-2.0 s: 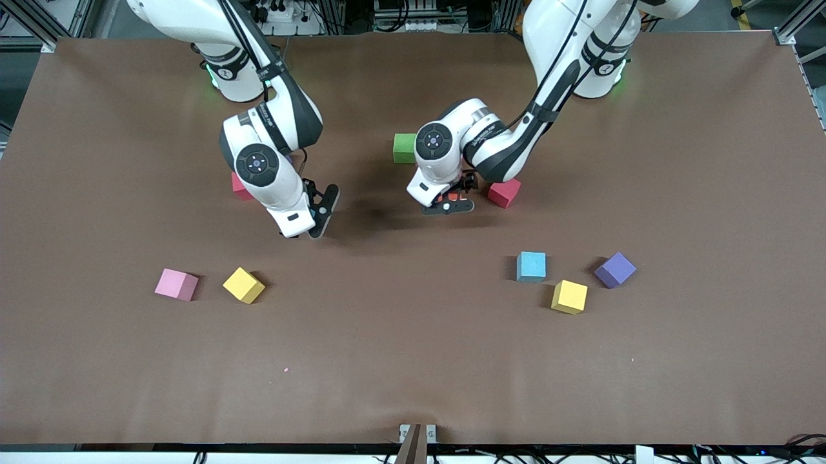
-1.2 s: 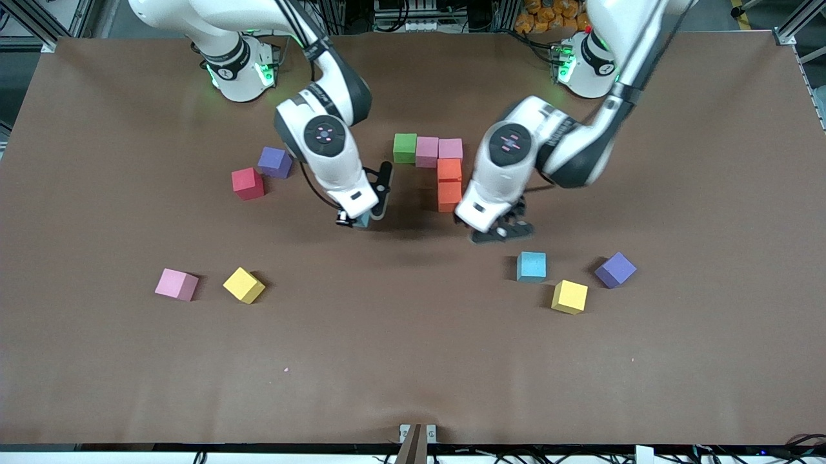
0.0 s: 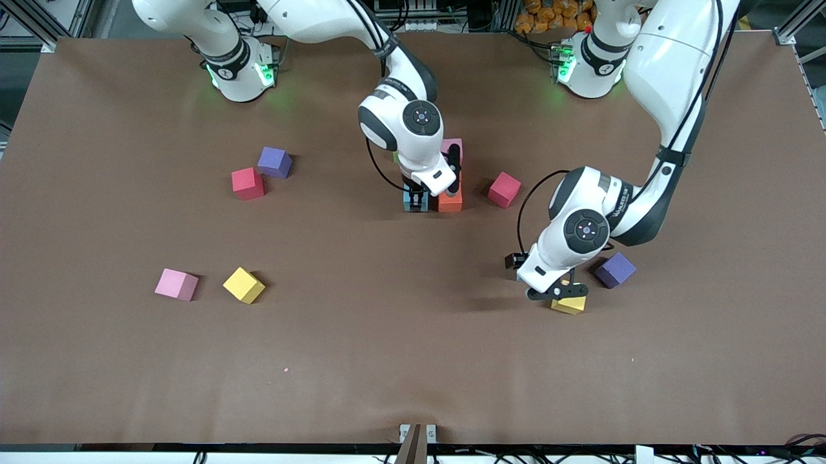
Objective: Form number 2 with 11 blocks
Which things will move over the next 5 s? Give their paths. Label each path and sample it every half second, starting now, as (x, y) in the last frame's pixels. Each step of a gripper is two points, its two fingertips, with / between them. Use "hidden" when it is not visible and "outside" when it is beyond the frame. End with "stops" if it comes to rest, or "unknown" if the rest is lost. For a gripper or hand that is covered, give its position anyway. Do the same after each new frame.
light blue block: hidden hidden hidden hidden hidden (528, 262) (520, 254) (513, 245) (494, 232) (435, 199) (394, 183)
robot's left gripper: (516, 267)/(551, 264) (514, 266)/(548, 263) (516, 266)/(545, 264) (522, 268)/(543, 266) (525, 271)/(546, 268) (519, 265)/(540, 261) (510, 258)/(532, 252) (506, 249)/(527, 241) (484, 237)/(503, 225) (435, 204)/(448, 187) (384, 183)/(390, 162)
robot's right gripper: (415, 205)/(416, 187) (415, 208)/(416, 190) (420, 211)/(421, 192) (427, 204)/(427, 186) (427, 204)/(427, 186) (427, 205)/(427, 187) (426, 209)/(427, 179) (413, 205)/(415, 174) (345, 250)/(359, 217) (268, 291)/(293, 262) (220, 307)/(245, 277)

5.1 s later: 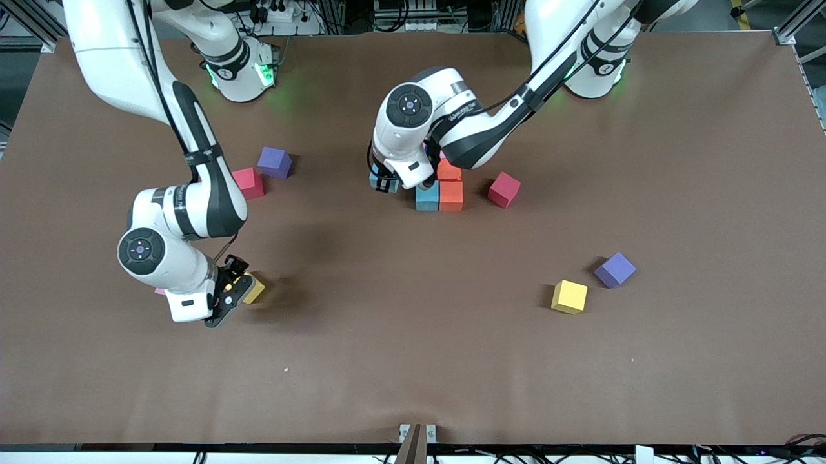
light blue block: (383, 179) (382, 186) (391, 191) (396, 193) (399, 195) stops
yellow block: (244, 285) (244, 285) (244, 285) (244, 285) (244, 285) (248, 285) (261, 285) (289, 280) (306, 275) stops
robot's left gripper: (381, 185)/(385, 164) (380, 195)/(380, 174) (389, 201)/(387, 180) (396, 203)/(393, 183) (398, 203)/(396, 184) (400, 205)/(398, 185) (400, 204)/(398, 185) (400, 205)/(398, 186) (400, 206)/(399, 186) (401, 206)/(400, 187) (405, 212)/(403, 183)
robot's right gripper: (217, 308)/(242, 278) (228, 307)/(251, 278) (229, 307)/(252, 278) (233, 301)/(256, 273) (235, 296)/(258, 269) (242, 292)/(256, 276) (250, 293)/(264, 279) (284, 286)/(299, 274) (303, 281)/(319, 270) stops

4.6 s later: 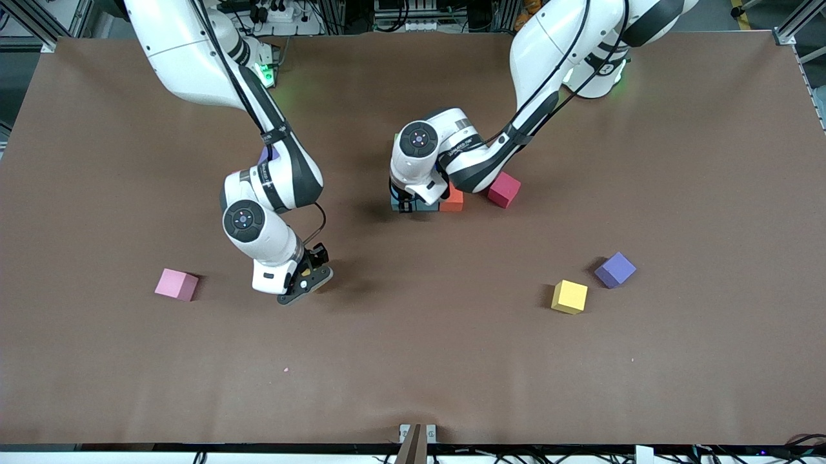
yellow block: (308, 273) (308, 273) (322, 267) (332, 263) (356, 250) (382, 236) (394, 229) (403, 224) stops
robot's left gripper: (402, 207)/(401, 187) (406, 213)/(404, 182) (403, 213)/(403, 182) (413, 220)/(419, 188) (459, 262)/(478, 232) (508, 282)/(541, 266) (542, 287)/(579, 287) (544, 284)/(580, 293) (556, 289)/(592, 299) stops
robot's right gripper: (302, 281)/(319, 270) (302, 281)/(319, 270) (318, 274)/(336, 266) (327, 270)/(346, 262) (344, 260)/(363, 255) (377, 240)/(396, 239) (389, 229)/(407, 230) (395, 224)/(413, 224) stops

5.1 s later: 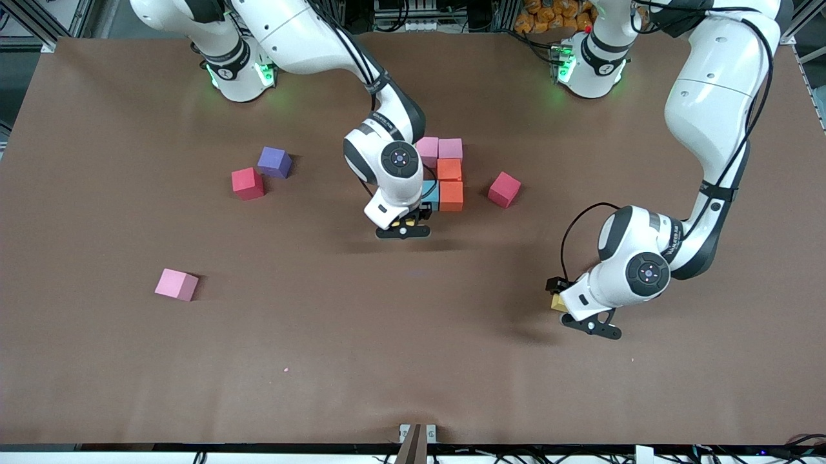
yellow block: (569, 296) (569, 296) (567, 296) (528, 290) (471, 277) (427, 263) (412, 255) (405, 247) stops
robot's left gripper: (554, 292)/(589, 302) (554, 293)/(587, 301) (558, 295)/(580, 301) (521, 289)/(544, 291) (462, 275)/(484, 273) (414, 261)/(435, 260) (402, 254)/(424, 253) (396, 244)/(415, 244) stops
robot's right gripper: (391, 222)/(414, 221) (390, 222)/(423, 221) (359, 234)/(395, 238) (294, 261)/(329, 271) (203, 280)/(237, 292) (133, 280)/(169, 288) (145, 275)/(180, 280) (149, 278)/(184, 279) (157, 279)/(190, 282) (160, 279)/(191, 282) (168, 282)/(188, 284)

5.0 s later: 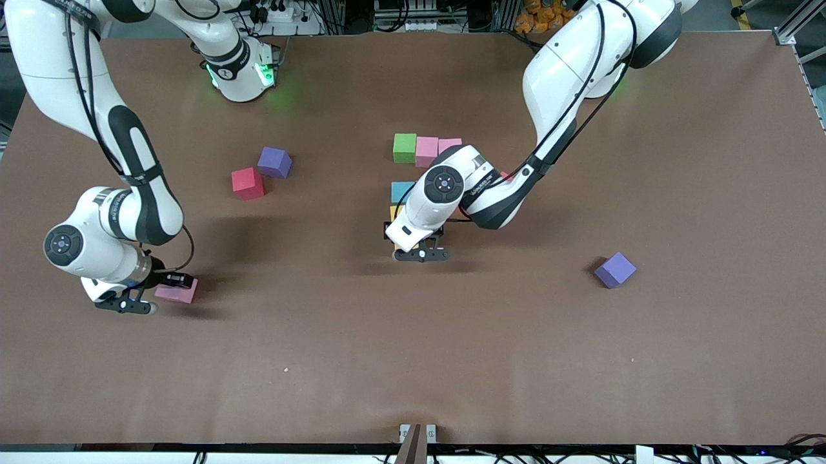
pink block: (177, 287) (206, 291) (244, 288) (282, 284) (331, 268) (386, 244) (408, 237) (426, 234) (431, 236) stops
robot's left gripper: (393, 240)/(418, 240) (387, 239)/(420, 239) (392, 243)/(427, 242) (465, 249)/(503, 242) (513, 242)/(551, 235) (530, 224)/(564, 211) (512, 210)/(537, 188) (511, 199)/(529, 172) (501, 197)/(519, 172) (496, 198)/(514, 173) (495, 200)/(513, 175)
robot's right gripper: (168, 282)/(188, 285) (200, 286)/(220, 291) (228, 287)/(247, 295) (267, 280)/(285, 290) (331, 254)/(349, 266) (382, 231)/(398, 246) (405, 224)/(416, 242) (428, 219)/(435, 239) (433, 223)/(437, 243) (434, 226)/(436, 247) (435, 230)/(436, 250)

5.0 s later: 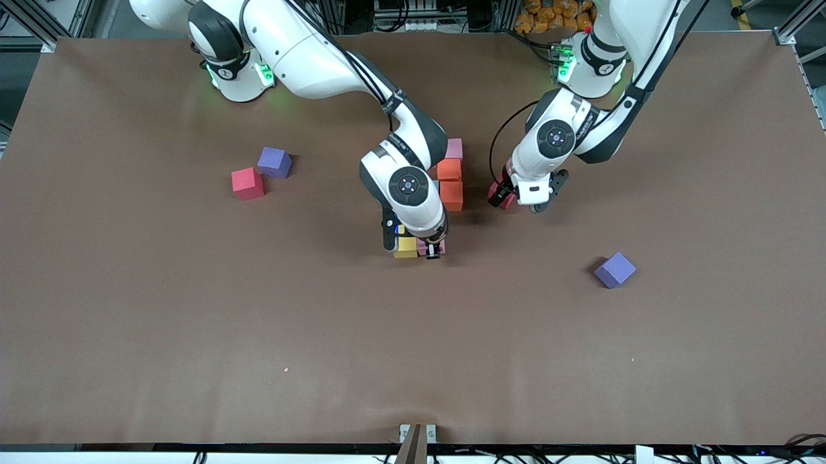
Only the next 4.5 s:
red block: (505, 192) (504, 193) (503, 194) (502, 195) (501, 197) (503, 206) (497, 215) (485, 219) (474, 226) (467, 237)
robot's left gripper: (495, 200)/(513, 176) (494, 205)/(513, 181) (494, 205)/(512, 182) (492, 203)/(509, 183) (494, 201)/(506, 186) (496, 213)/(509, 197) (493, 228)/(504, 211) (477, 229)/(486, 211) (472, 237)/(476, 217) (470, 246)/(471, 226)
robot's right gripper: (435, 230)/(436, 250) (435, 232)/(436, 252) (434, 234)/(435, 253) (434, 234)/(435, 254) (433, 230)/(434, 257) (435, 228)/(436, 260) (429, 220)/(433, 253) (395, 229)/(409, 262) (326, 254)/(344, 288) (216, 250)/(240, 281)

